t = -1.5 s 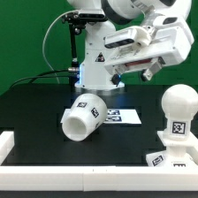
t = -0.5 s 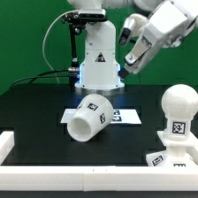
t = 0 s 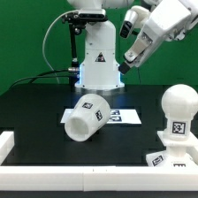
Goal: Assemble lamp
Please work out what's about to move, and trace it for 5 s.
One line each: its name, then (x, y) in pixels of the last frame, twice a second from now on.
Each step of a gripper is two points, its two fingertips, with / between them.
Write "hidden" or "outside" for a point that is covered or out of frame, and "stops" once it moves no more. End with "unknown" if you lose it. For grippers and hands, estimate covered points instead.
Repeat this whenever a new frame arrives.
gripper: (129, 60)/(123, 70) (110, 57)/(117, 68) (100, 58)/(114, 66) (95, 59)/(112, 67) (68, 64)/(97, 69) (64, 65)/(93, 70) (70, 59)/(107, 64) (68, 60)/(106, 64) (53, 87)/(89, 92) (49, 89)/(85, 94) (75, 102)/(109, 110)

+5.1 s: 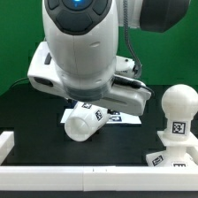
white lamp shade: (88, 117) (88, 117) (88, 117) (89, 117) (90, 117) (91, 117) (91, 116) (92, 116) (93, 112) (94, 91) (96, 70)
gripper: (73, 101)/(108, 109) (70, 108)/(103, 116) (73, 114)/(106, 121) (72, 120)/(105, 128) (75, 125)/(106, 133) (80, 127)/(110, 134) (83, 127)/(113, 135) (92, 129)/(104, 133) (96, 131)/(98, 131) (102, 91)/(104, 92) (100, 88)/(103, 89)

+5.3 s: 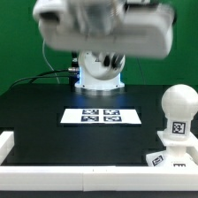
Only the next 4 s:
white lamp shade: (101, 58) (109, 58) (121, 52) (150, 51) (169, 64) (176, 84) (171, 99) (165, 113) (163, 116)
white lamp base: (174, 157) (174, 157) (174, 157) (174, 157) (174, 157) (174, 157) (168, 156) (163, 155) (160, 154)
gripper: (111, 64)/(114, 65) (120, 48)/(123, 48) (137, 23)/(140, 22) (159, 25)/(162, 25) outside (195, 58)/outside (195, 78)/outside (188, 81)/outside (171, 63)/outside

